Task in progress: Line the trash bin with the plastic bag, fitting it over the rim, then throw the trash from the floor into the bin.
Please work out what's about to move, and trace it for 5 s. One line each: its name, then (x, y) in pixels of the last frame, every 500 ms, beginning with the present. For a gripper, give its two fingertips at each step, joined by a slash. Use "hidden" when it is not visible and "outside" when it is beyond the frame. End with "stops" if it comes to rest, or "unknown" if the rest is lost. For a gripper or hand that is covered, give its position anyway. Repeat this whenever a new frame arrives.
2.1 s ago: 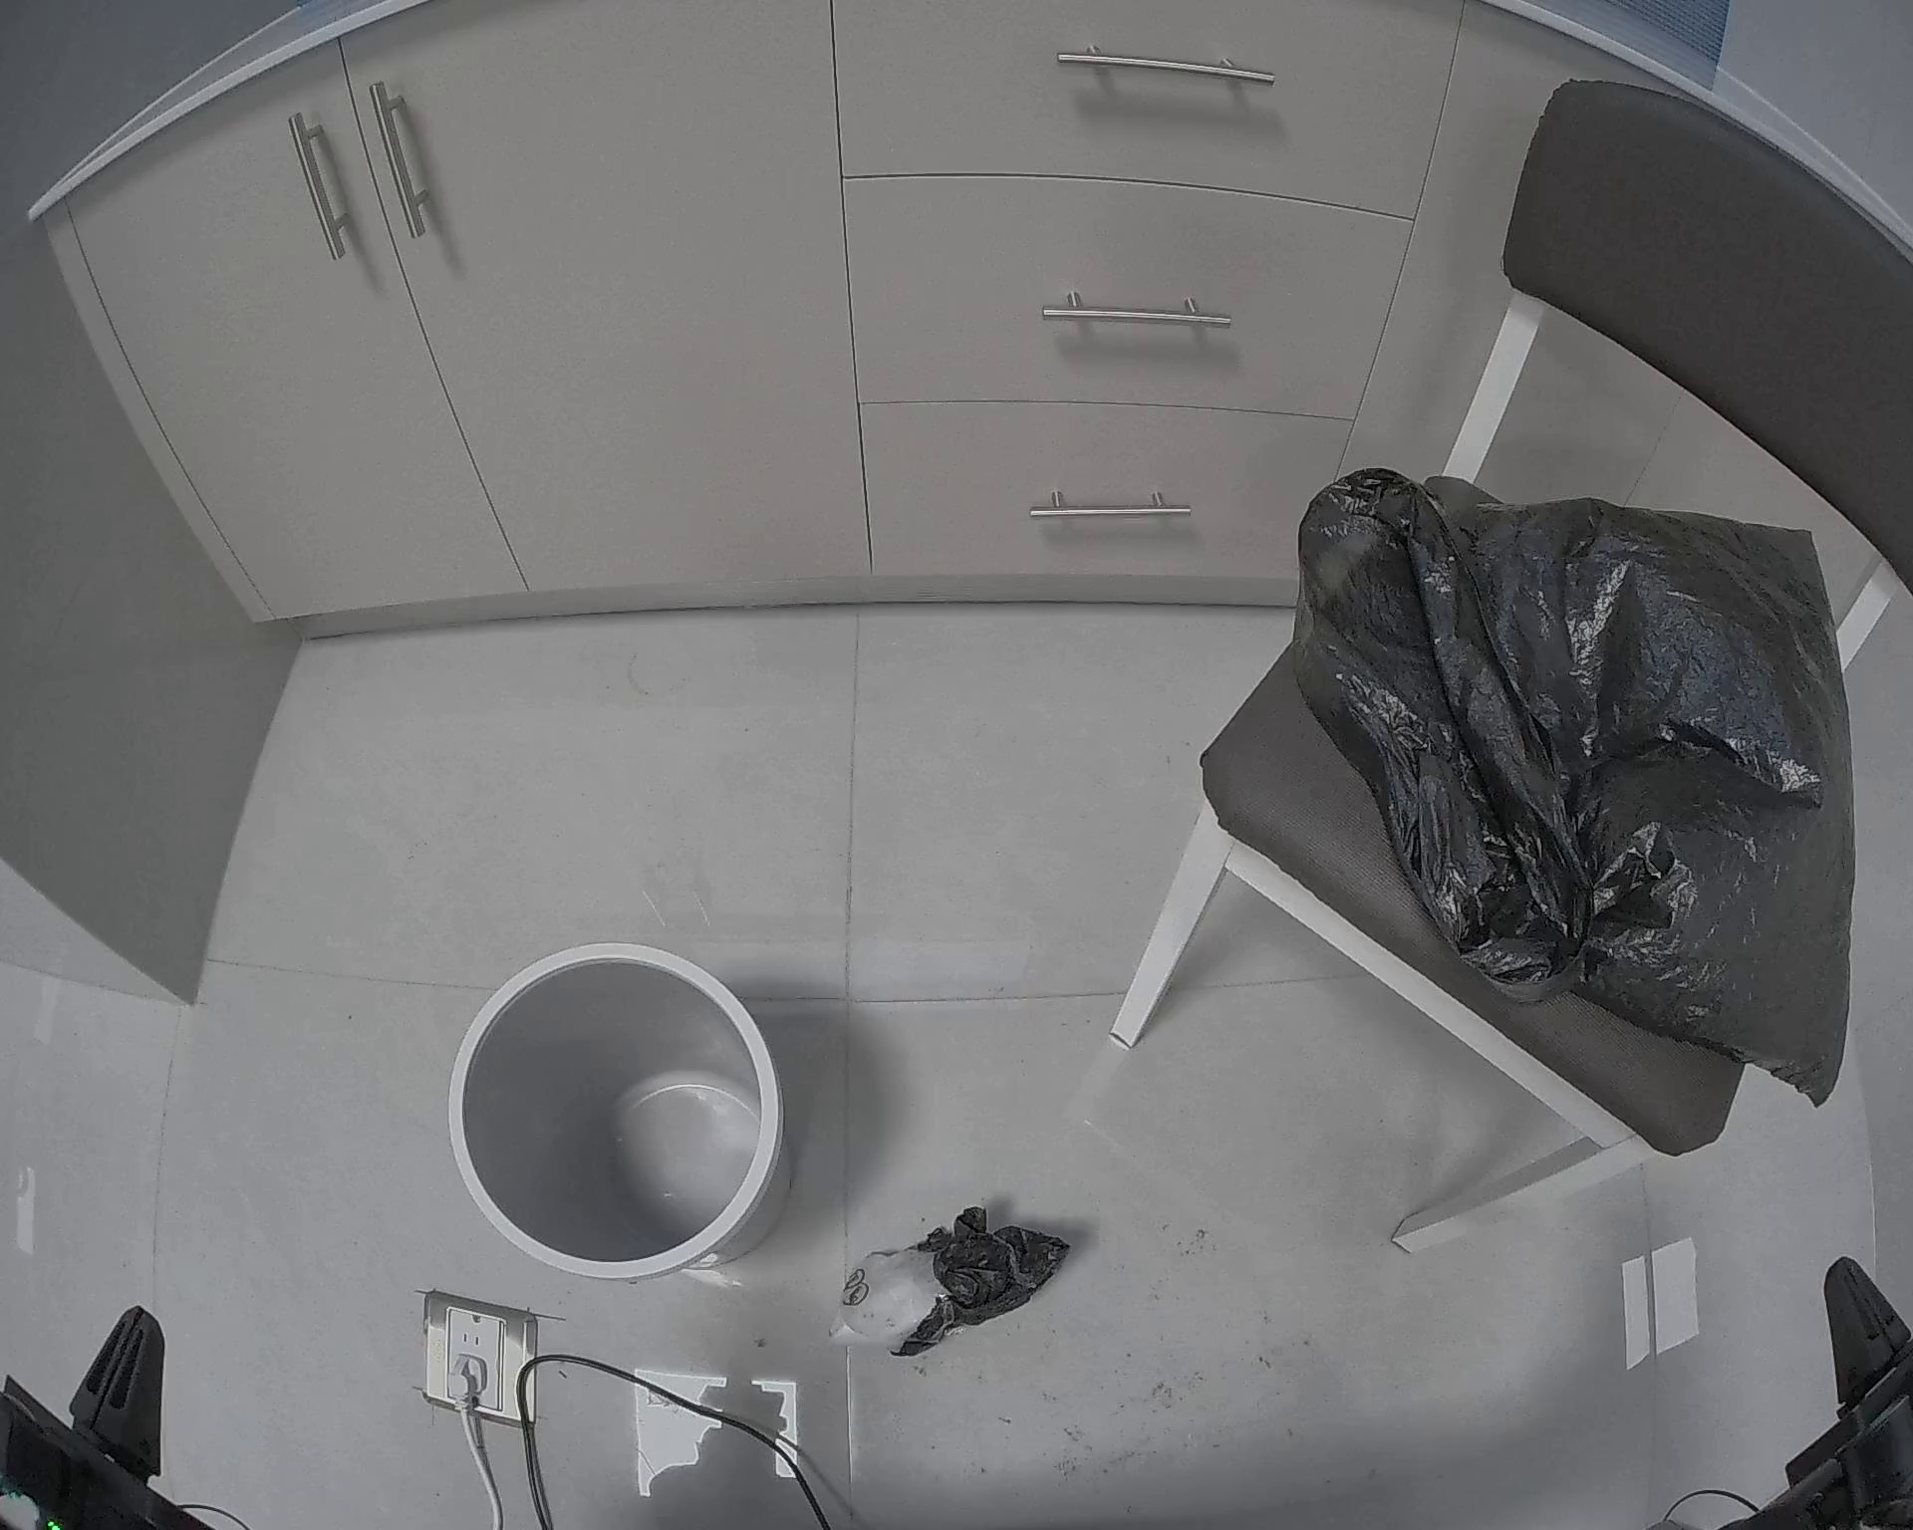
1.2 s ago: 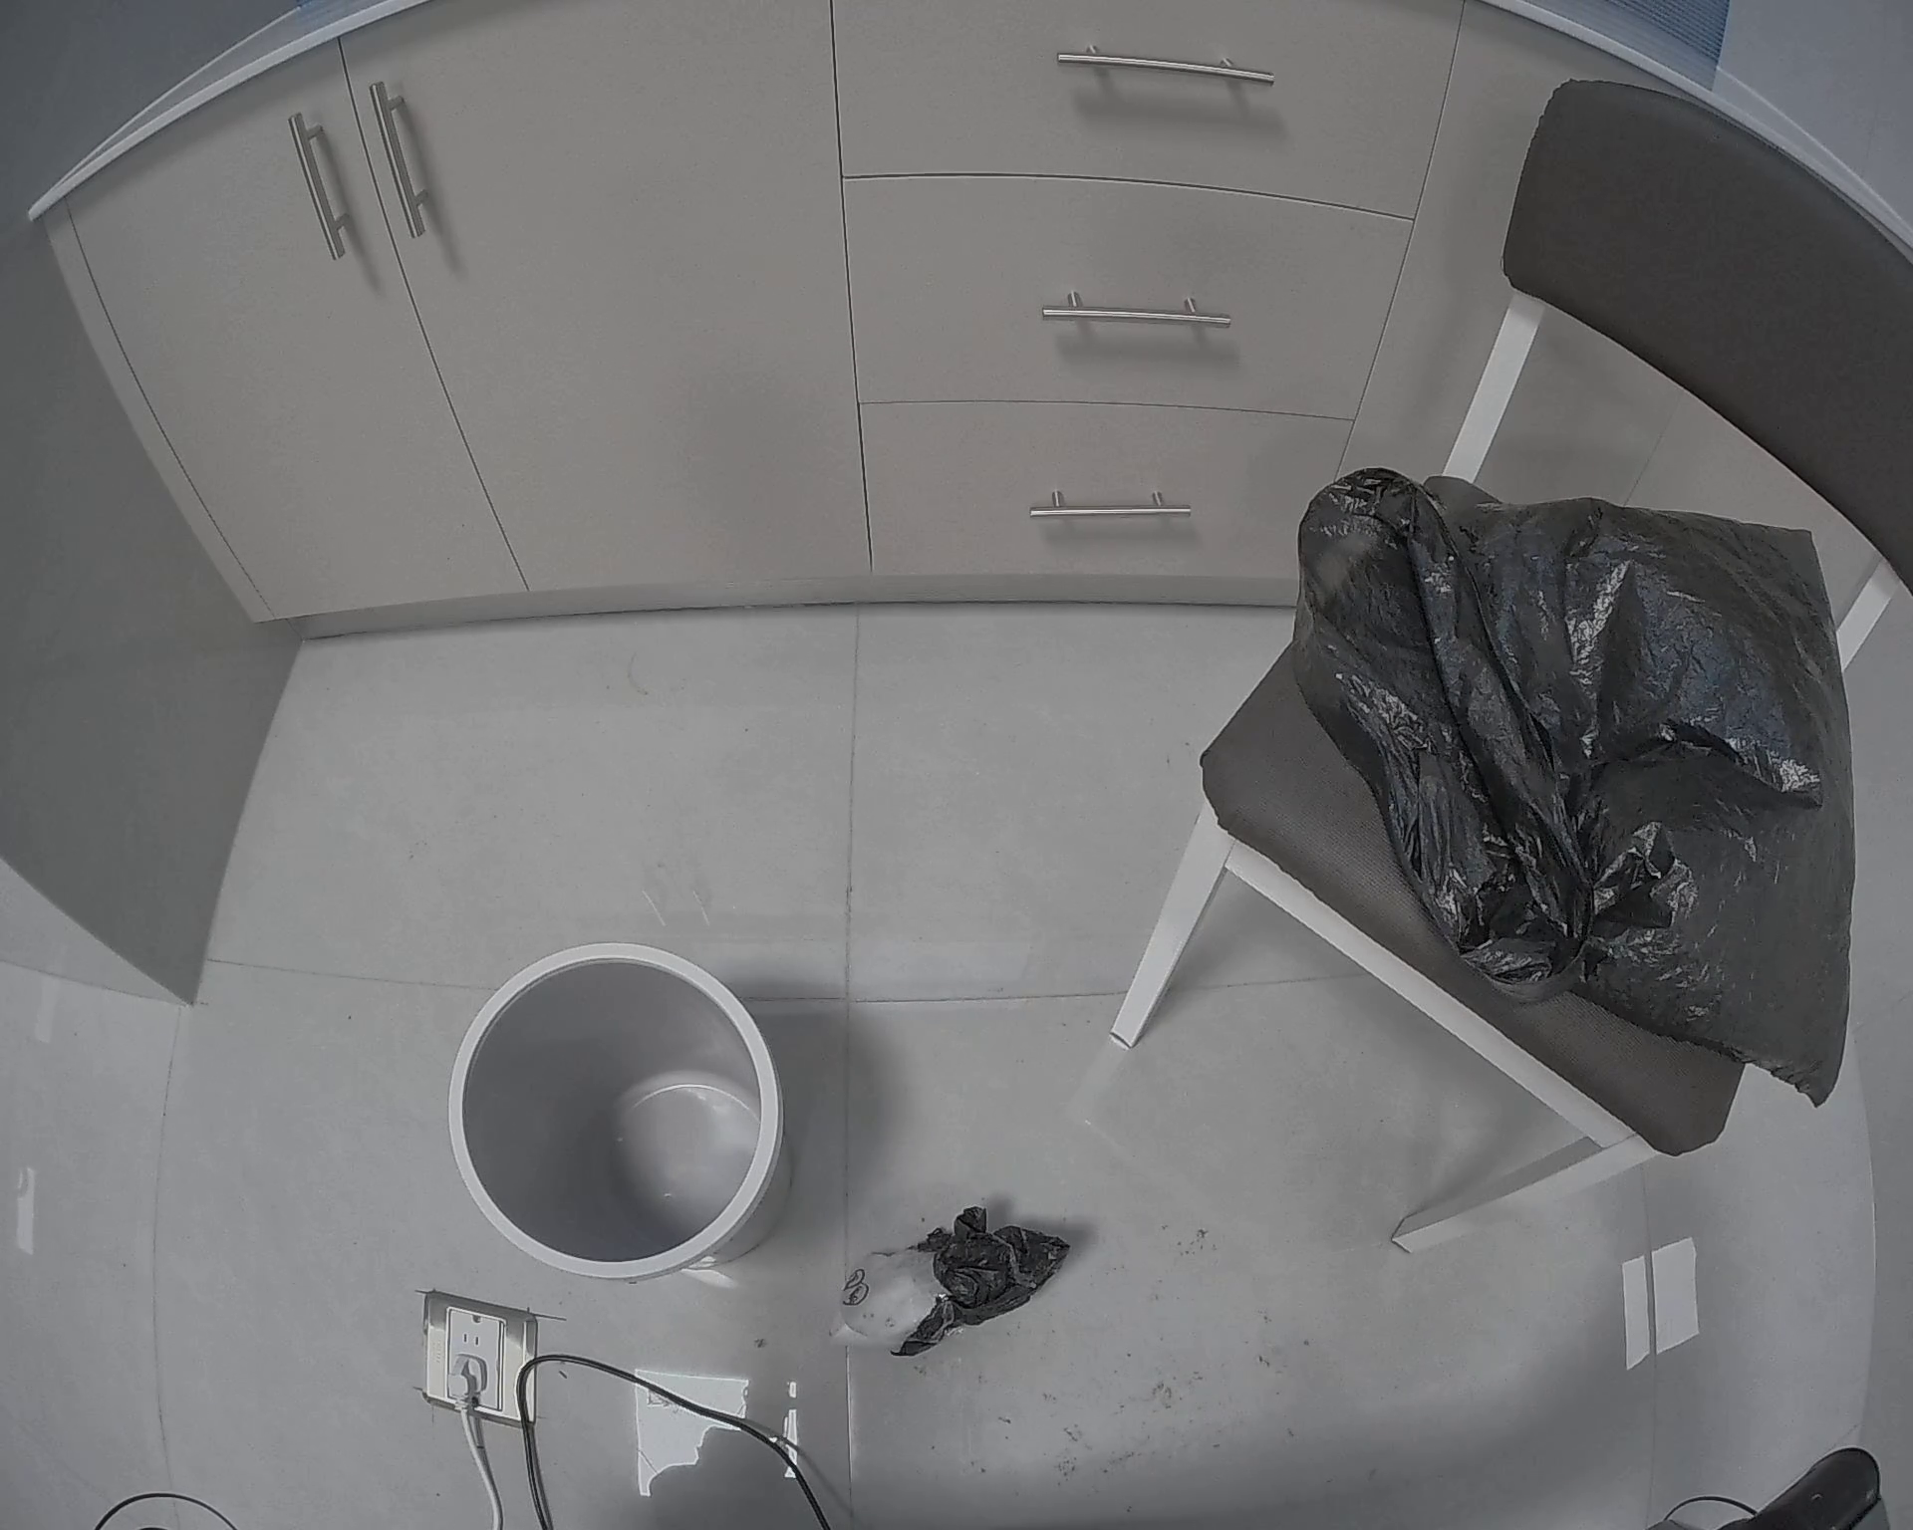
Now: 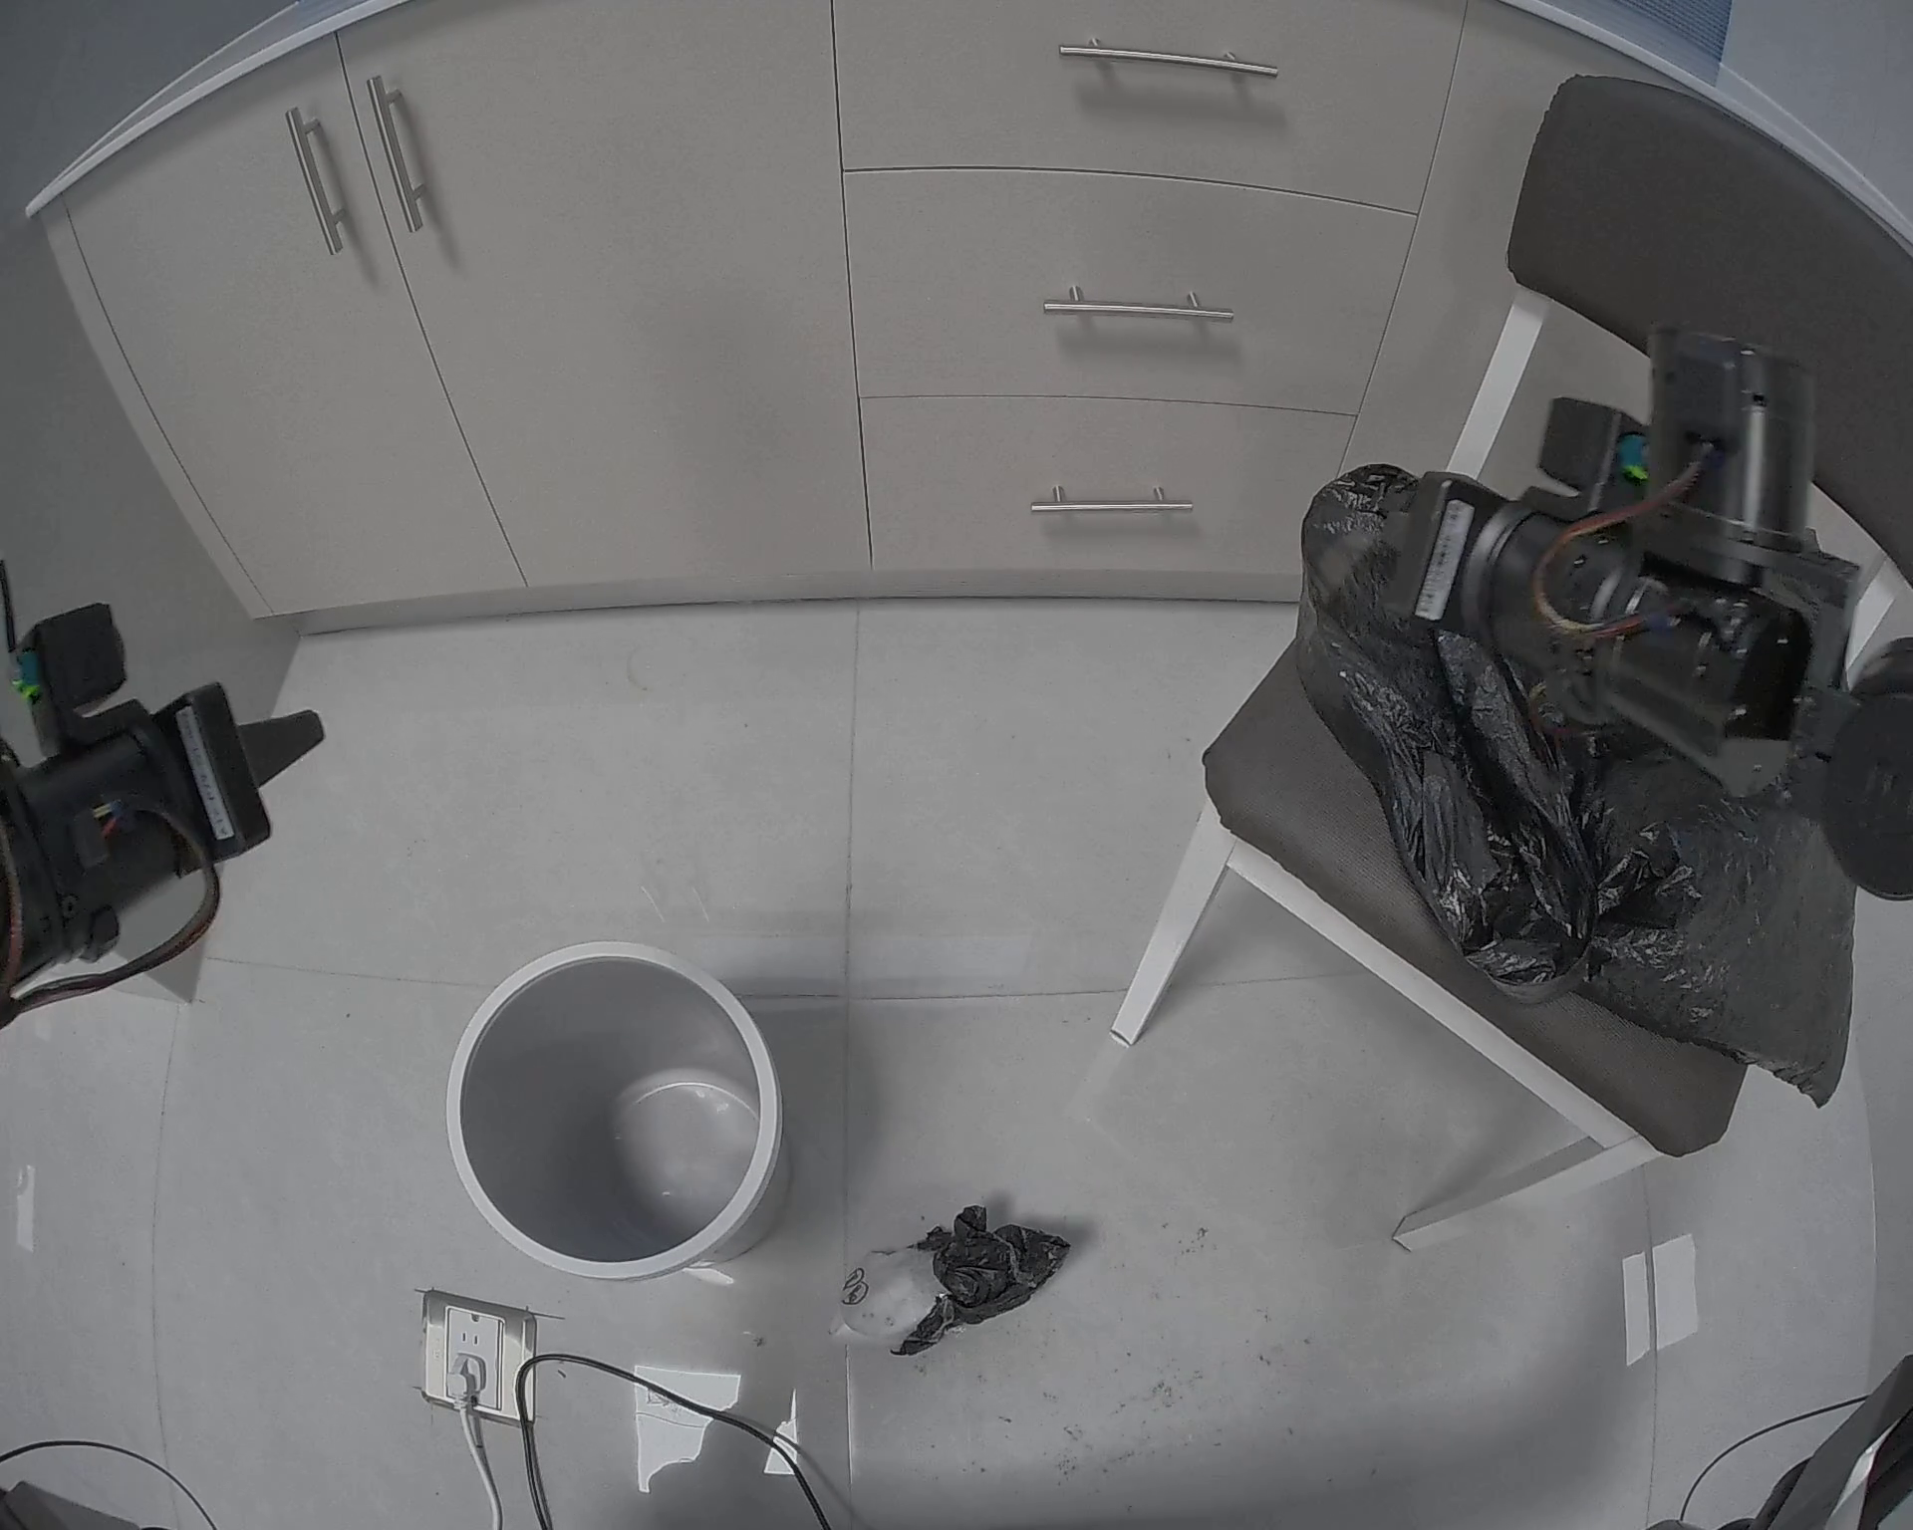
black plastic bag: (1584, 747) (1584, 747) (1584, 747) (1584, 747) (1584, 747) (1584, 747) (1584, 746) (1584, 744) (1526, 773) (1469, 802) (1411, 831)
robot's left gripper: (310, 725)/(316, 722) (395, 747)/(400, 745) (409, 771)/(415, 769) (414, 773)/(419, 771) (362, 782)/(479, 726) (359, 792)/(485, 733) (362, 798)/(489, 740) (369, 806)/(496, 750) (380, 803)/(505, 750) (466, 844)/(570, 788) (573, 931)/(624, 815)
robot's right gripper: (1392, 519)/(1400, 522) (1396, 514)/(1403, 516) (1519, 693)/(1526, 694) (1543, 755)/(1550, 756) (1496, 716)/(1643, 739) (1465, 772)/(1612, 788) (1468, 792)/(1610, 807) (1482, 778)/(1536, 786) (1491, 665)/(1496, 668) (1339, 551)/(1342, 558) (1382, 434)/(1381, 446)

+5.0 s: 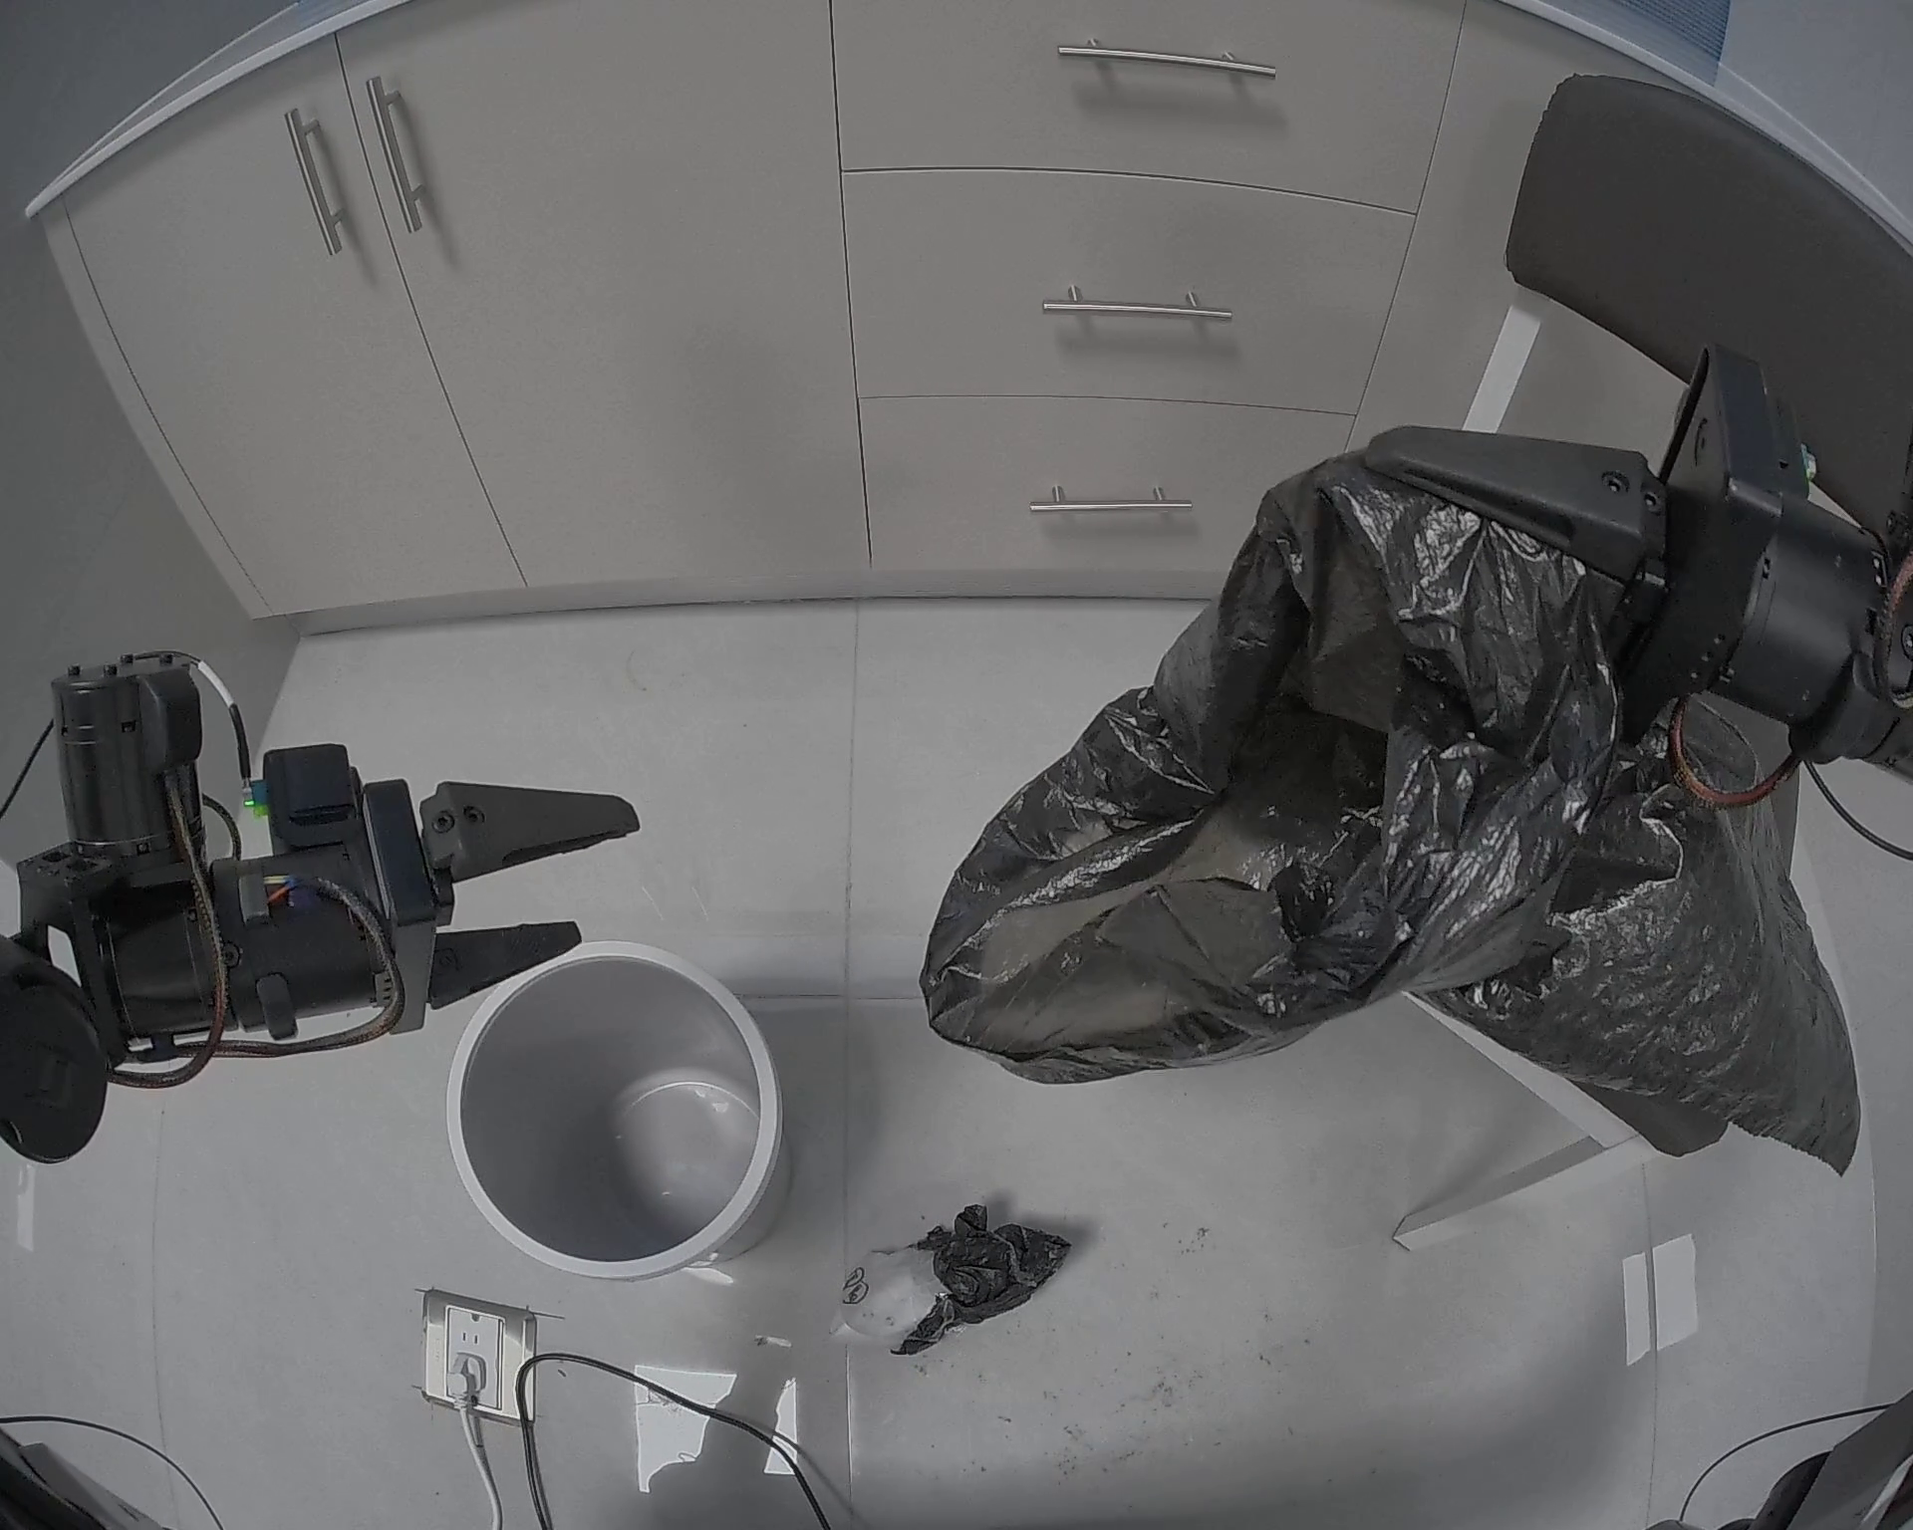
black plastic bag: (1411, 831) (1422, 771) (1470, 752) (1491, 765) (1481, 780) (1454, 793) (1341, 800) (1110, 806) (873, 852) (634, 934) (567, 979)
robot's left gripper: (573, 931)/(624, 815) (763, 1007)/(818, 905) (940, 1067)/(1013, 998) (999, 983)/(1049, 891) (1033, 999)/(1079, 907) (1079, 1022)/(1111, 970) (958, 852)/(960, 845) (700, 709)/(699, 700) (359, 715)/(353, 703) (251, 767)/(250, 761) (299, 798)/(301, 792)
robot's right gripper: (1382, 434)/(1381, 446) (1422, 316)/(1418, 331) (1540, 254)/(1534, 269) (1545, 278)/(1538, 294) (1563, 262)/(1555, 279) (1583, 273)/(1574, 290) (1489, 331)/(1484, 344) (1358, 307)/(1359, 319) (1060, 314)/(1065, 330) (752, 641)/(764, 647) (566, 797)/(578, 799)

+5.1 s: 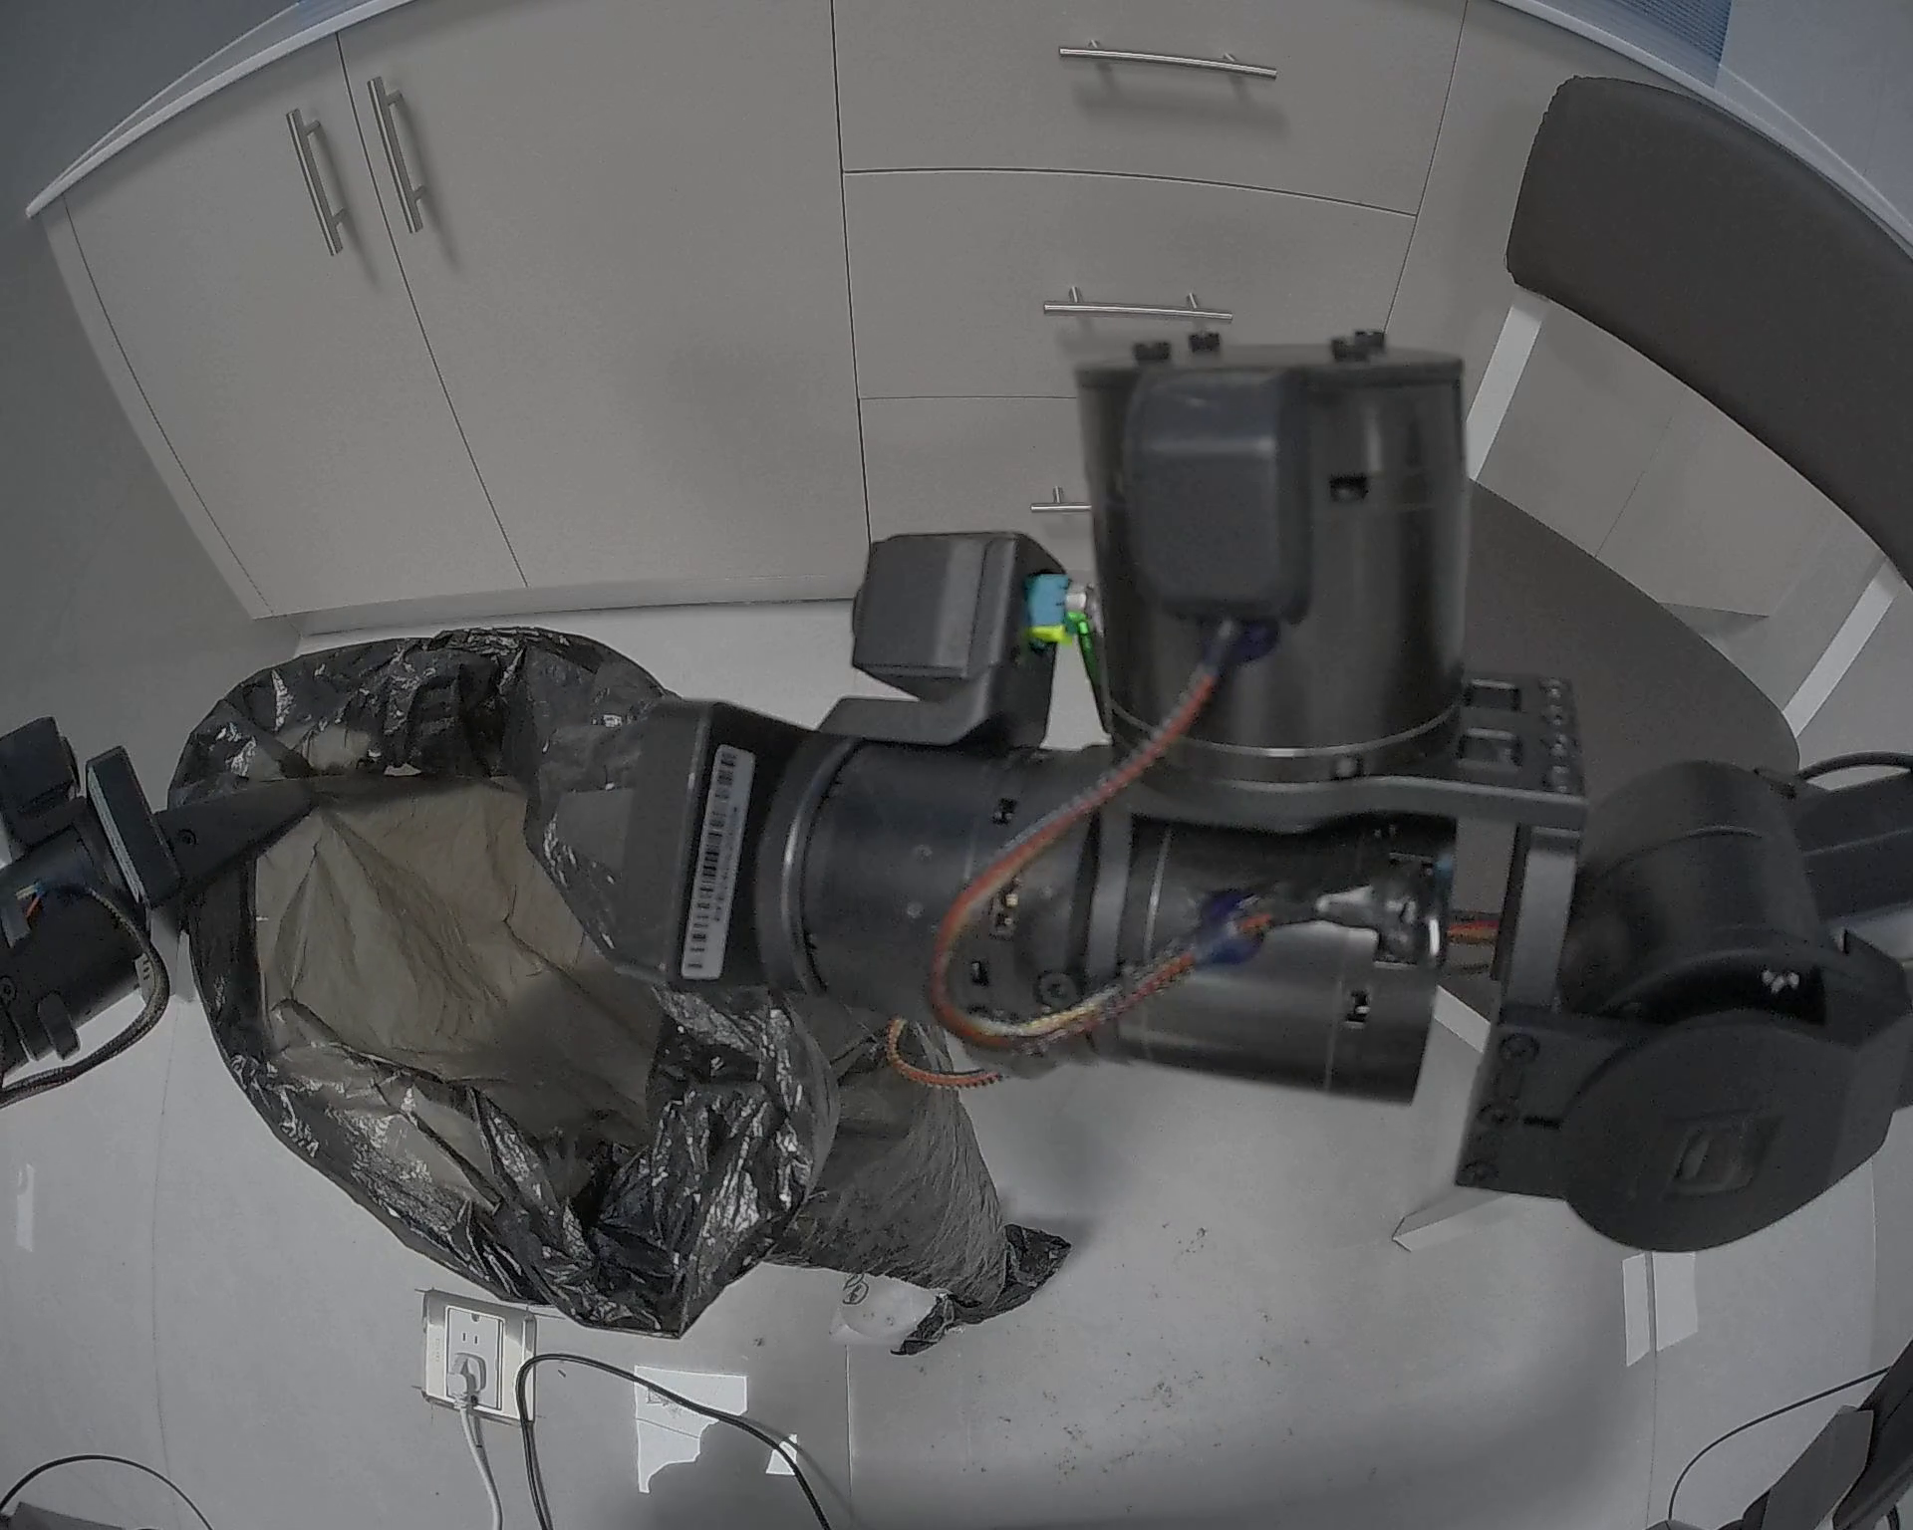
black plastic bag: (562, 986) (498, 965) (432, 956) (365, 956) (317, 970) (362, 1024) (459, 1027) (511, 1049) (532, 1072) (553, 1095) (564, 1109)
robot's left gripper: (301, 794)/(304, 788) (264, 727)/(266, 721) (205, 747)/(208, 745) (138, 749)/(141, 748) (125, 795)/(129, 795) (231, 901)/(236, 901) (346, 902)/(351, 902) (418, 1005)/(424, 1005) (447, 1079)/(453, 1080) (477, 1144)/(484, 1145) (460, 1162)/(467, 1163)
robot's right gripper: (555, 800)/(566, 802) (450, 780)/(463, 781) (270, 760)/(283, 758) (330, 804)/(342, 802) (338, 887)/(350, 885) (429, 945)/(439, 942) (532, 954)/(540, 952) (579, 1002)/(586, 1000) (655, 1062)/(662, 1061) (711, 1115)/(719, 1114) (732, 1123)/(739, 1120)

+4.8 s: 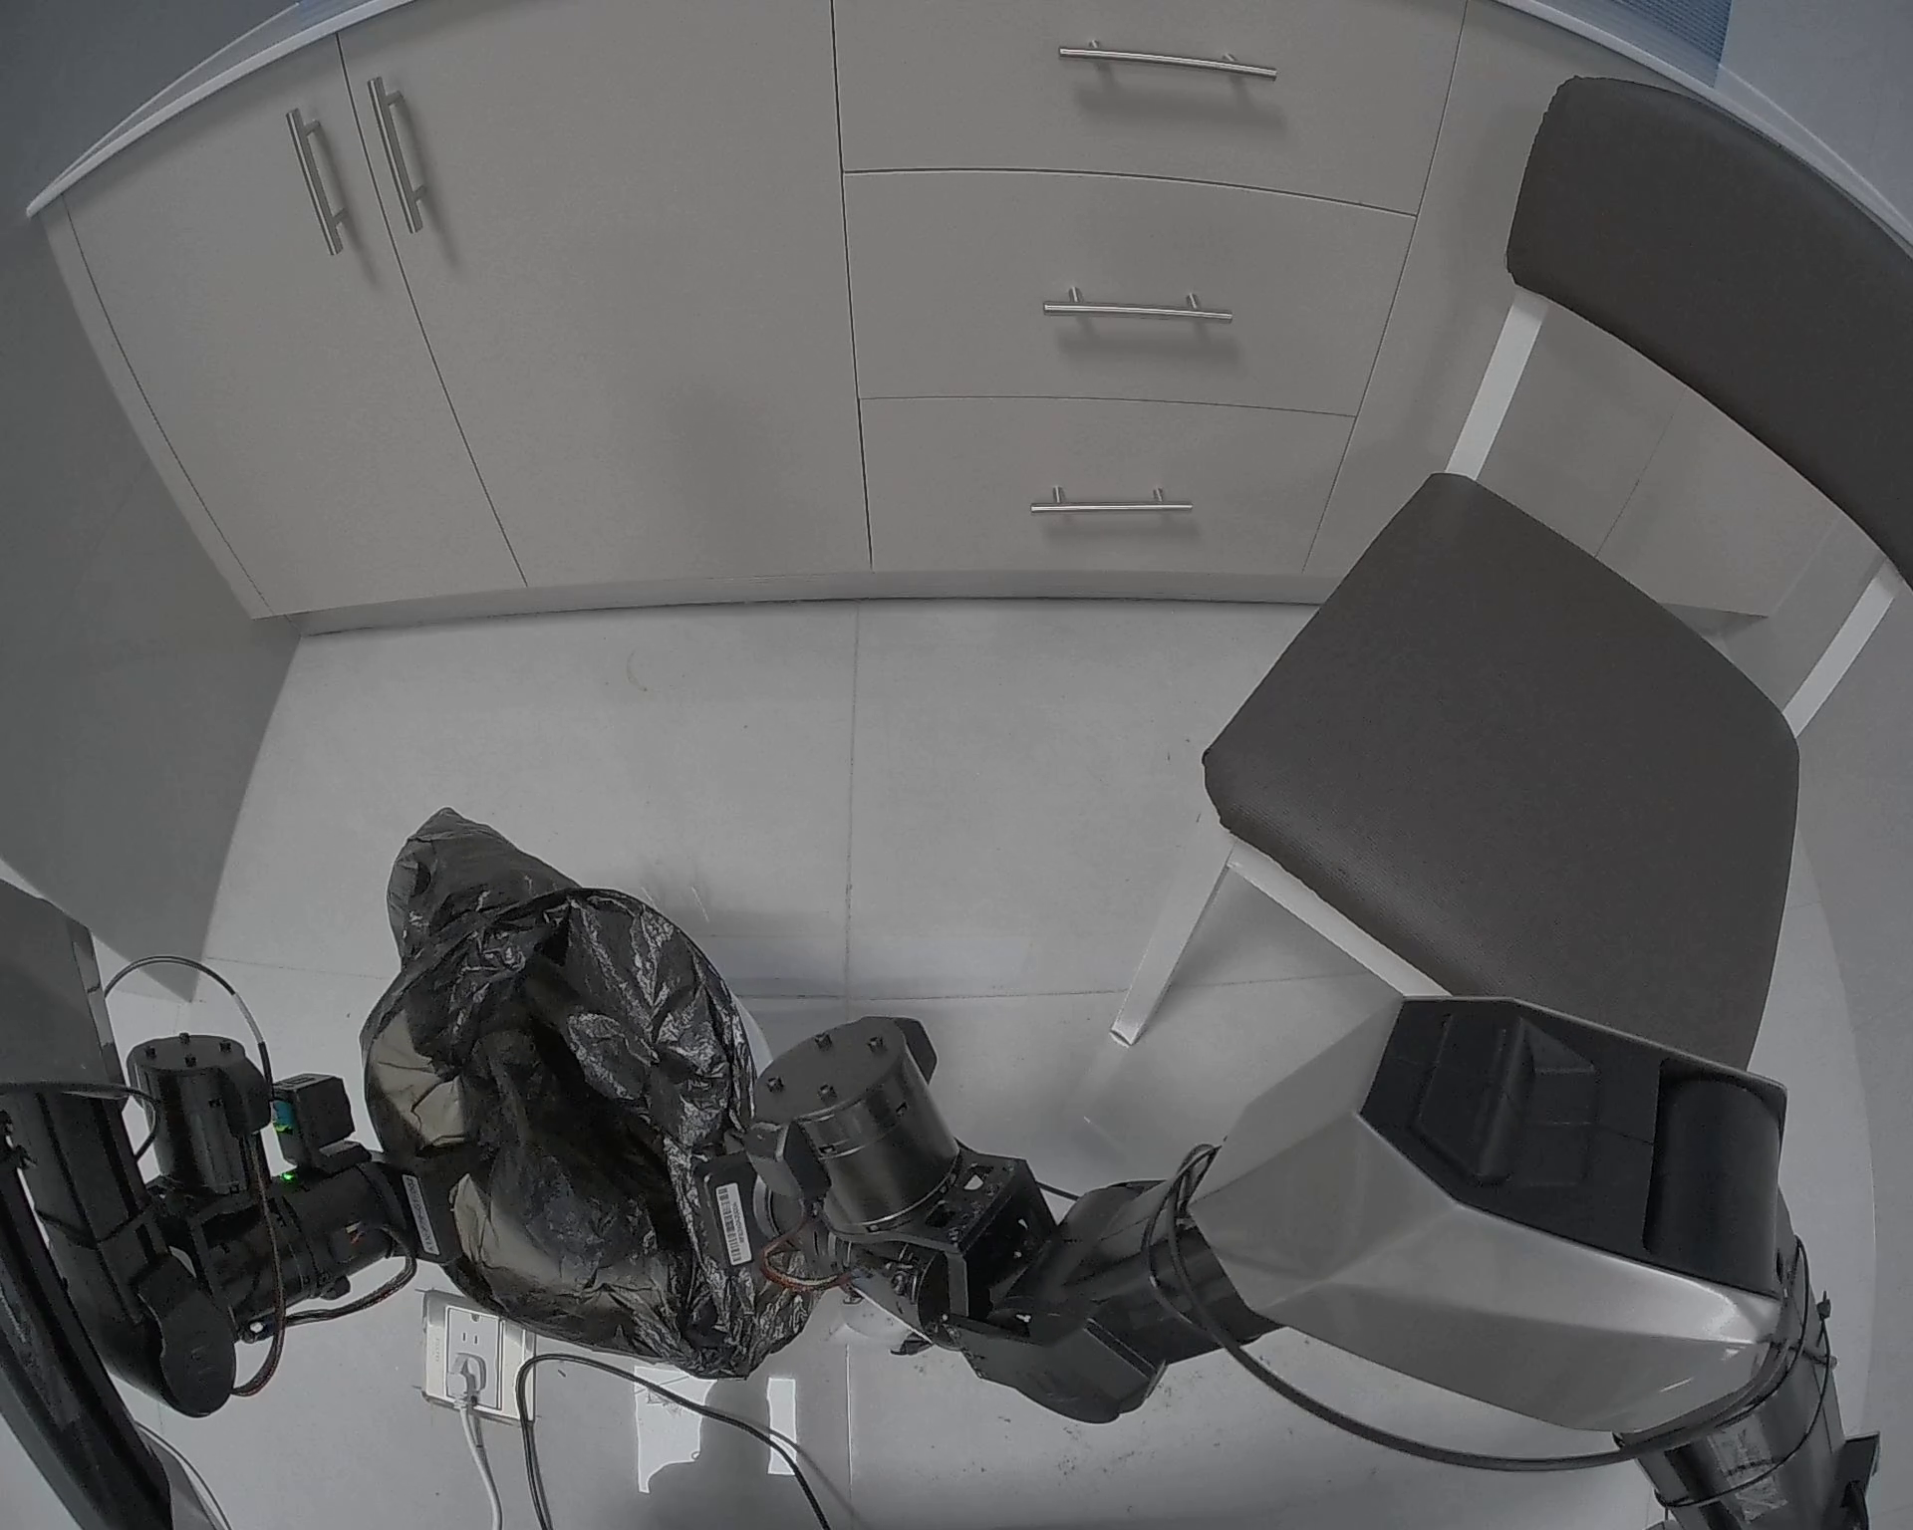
black plastic bag: (565, 1109) (562, 1109) (559, 1109) (571, 1112) (583, 1112) (588, 1112) (589, 1112) (590, 1109) (605, 1112) (631, 1129) (646, 1149)
robot's left gripper: (464, 1152)/(471, 1153) (461, 1171)/(468, 1172) (457, 1173)/(463, 1174) (440, 1171)/(447, 1172) (458, 1176)/(465, 1178) (483, 1182)/(489, 1185) (494, 1182)/(500, 1185) (486, 1161)/(492, 1164) stops
robot's right gripper: (730, 1130)/(737, 1128) (723, 1128)/(730, 1125) (727, 1133)/(734, 1130) (684, 1132)/(814, 1076) (590, 1006)/(755, 940) (570, 1006)/(729, 940) (608, 1047)/(757, 981) (604, 1021)/(758, 958) (604, 1010)/(759, 948) (601, 1006)/(758, 944) (614, 987)/(772, 928)

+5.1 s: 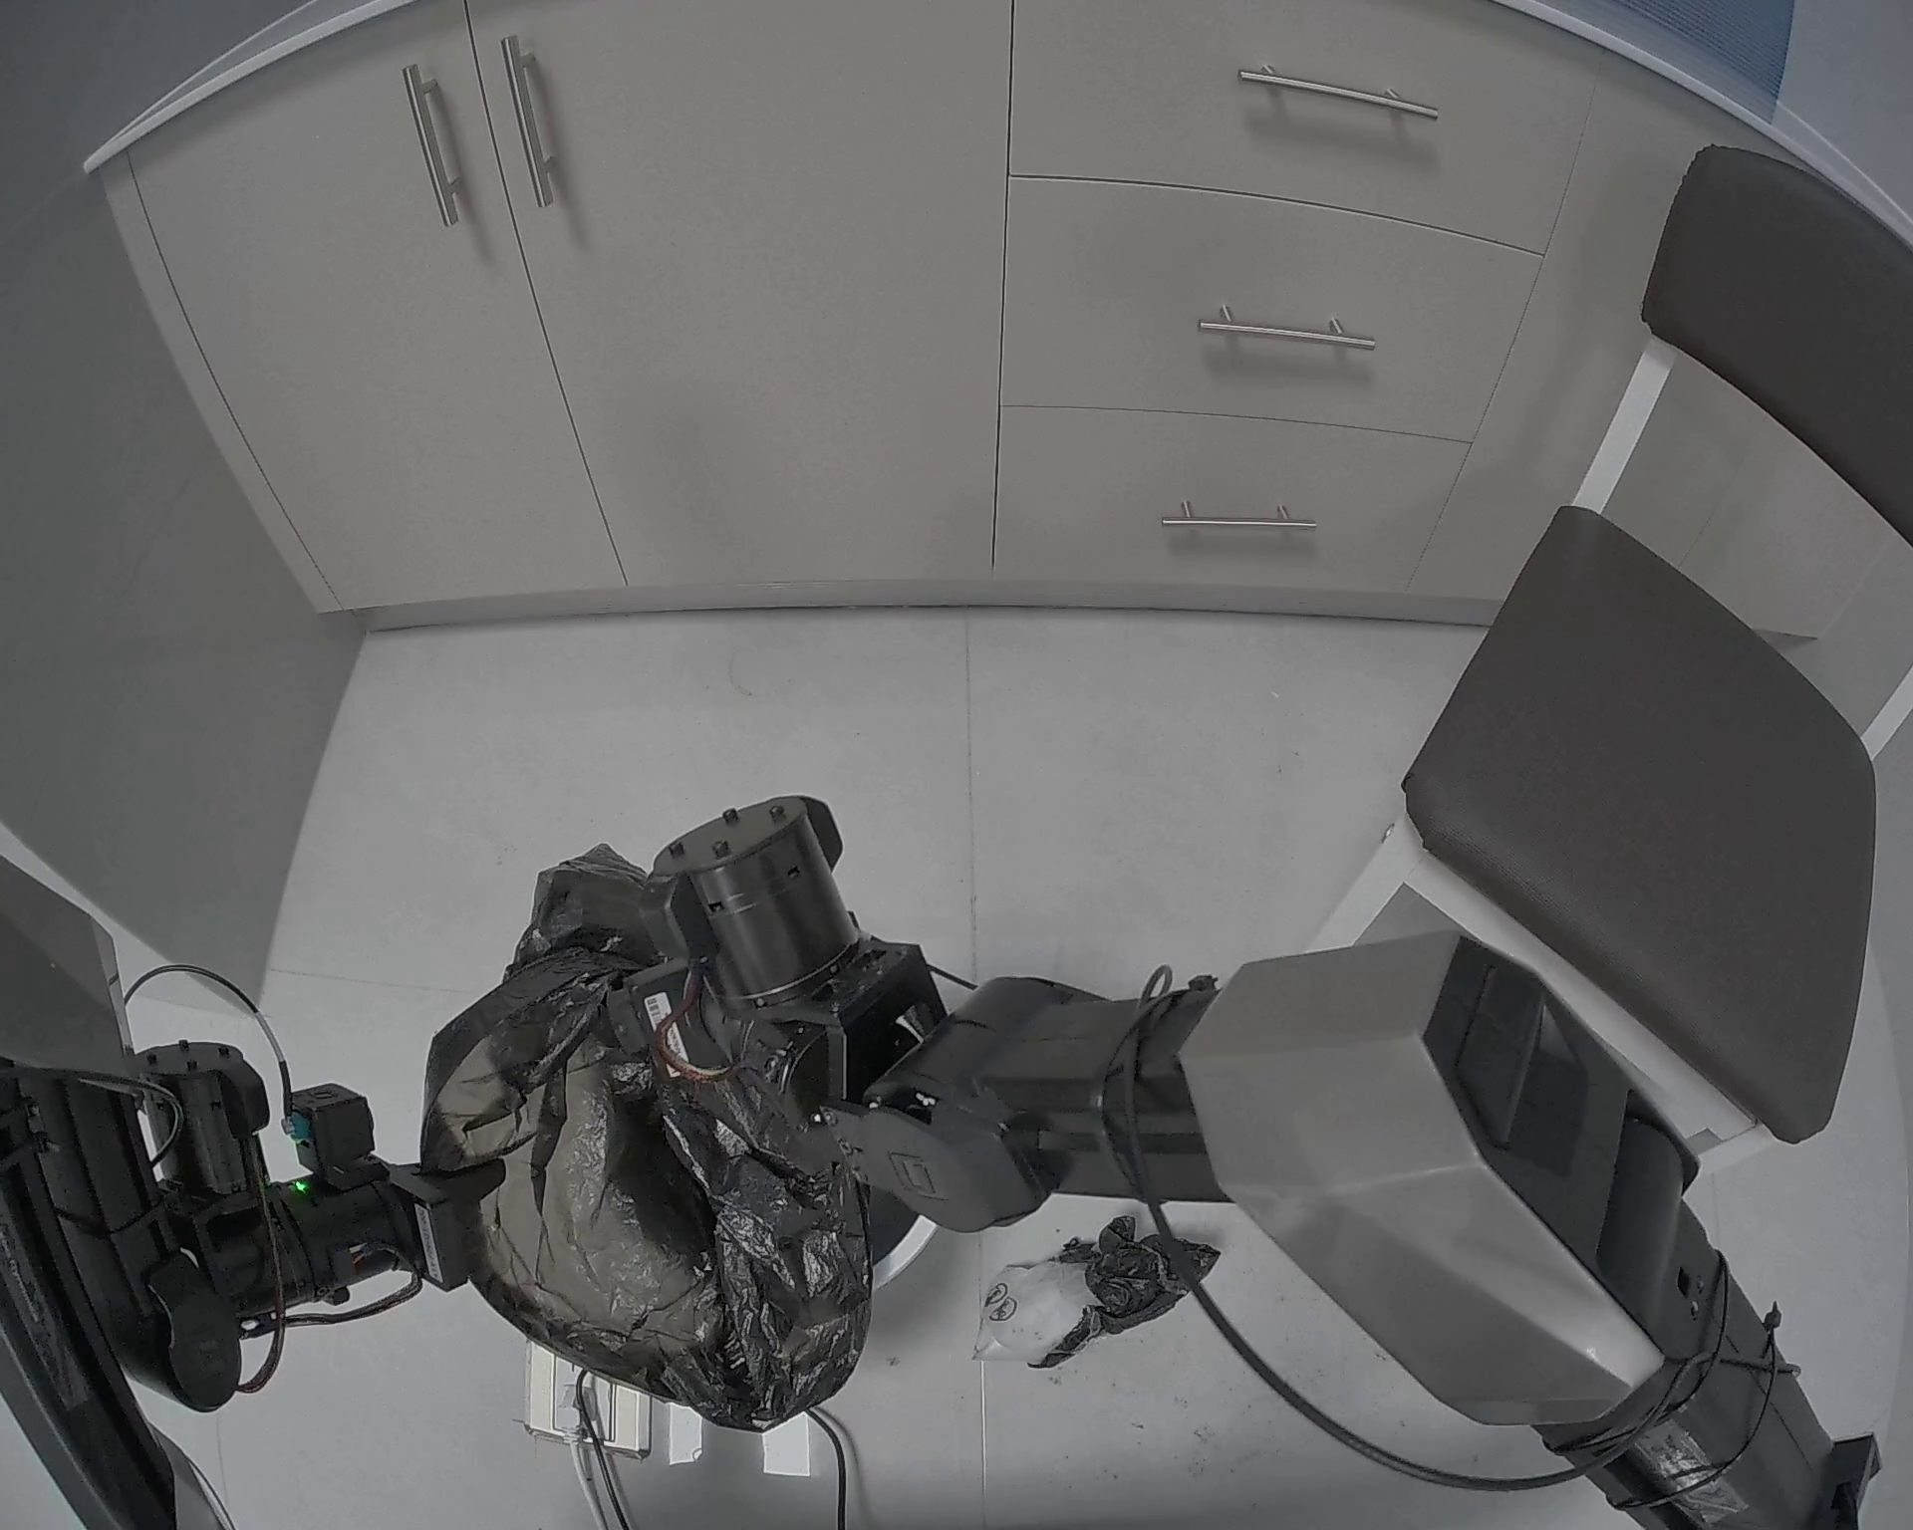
black plastic bag: (649, 1153) (661, 1153) (679, 1151) (703, 1143) (728, 1136) (750, 1128) (763, 1118) stops
robot's left gripper: (495, 1166)/(500, 1168) (502, 1165)/(508, 1166) (509, 1162)/(515, 1164) (515, 1162)/(521, 1164) (556, 1175)/(562, 1177) (572, 1179)/(582, 1183) (511, 1157)/(632, 1190) (380, 959)/(492, 959) (359, 862)/(444, 796) (417, 753)/(457, 631) (528, 801)/(553, 672)
robot's right gripper: (618, 968)/(778, 910) (673, 1027)/(835, 976) (769, 991)/(799, 982) (801, 987)/(808, 985) (856, 968)/(864, 966) (890, 939)/(898, 937) (896, 934)/(904, 932) (880, 938)/(888, 936) stops

